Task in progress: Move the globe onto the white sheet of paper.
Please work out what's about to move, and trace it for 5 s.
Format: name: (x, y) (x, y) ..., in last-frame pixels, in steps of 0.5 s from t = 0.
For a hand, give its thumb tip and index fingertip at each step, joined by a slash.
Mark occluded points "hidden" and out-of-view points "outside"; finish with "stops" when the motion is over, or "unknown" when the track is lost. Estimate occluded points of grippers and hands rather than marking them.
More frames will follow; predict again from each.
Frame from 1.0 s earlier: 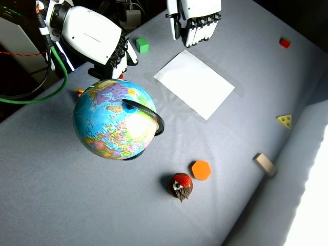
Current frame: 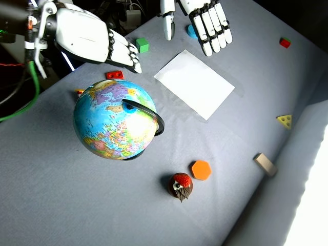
colorful globe on a black stand: (117, 120) (117, 120) (117, 120) (117, 120) (117, 120) (117, 120) (130, 116) (145, 109) (161, 101) (180, 90) (202, 73)
left robot hand: (122, 45)/(137, 51) (81, 65)/(108, 69) (41, 84)/(80, 87) (20, 114)/(73, 118) (36, 131)/(89, 139) (55, 134)/(104, 141) (67, 130)/(115, 138) (83, 123)/(130, 131) (99, 115)/(146, 124) (119, 106)/(162, 113) (144, 93)/(178, 96)
right robot hand: (169, 39)/(209, 55) (156, 43)/(195, 59) (144, 47)/(181, 63) (140, 52)/(176, 69) (145, 56)/(179, 74) (142, 59)/(176, 77) (140, 57)/(172, 77) (140, 56)/(169, 77) stops

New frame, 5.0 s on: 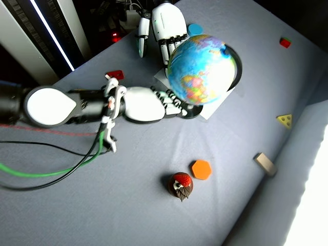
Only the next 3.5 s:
colorful globe on a black stand: (202, 73) (211, 63) (209, 60) (205, 59) stops
left robot hand: (144, 93)/(178, 96) (155, 85)/(186, 86) (156, 80)/(187, 83) (151, 77)/(183, 81) (132, 77)/(168, 86) (104, 77)/(145, 95) (92, 79)/(125, 99) (92, 81)/(109, 100)
right robot hand: (141, 56)/(169, 77) (142, 56)/(171, 77) (145, 53)/(173, 74) (143, 50)/(173, 71) (135, 47)/(167, 69) (121, 45)/(158, 68) (114, 44)/(145, 62) (111, 44)/(131, 53)

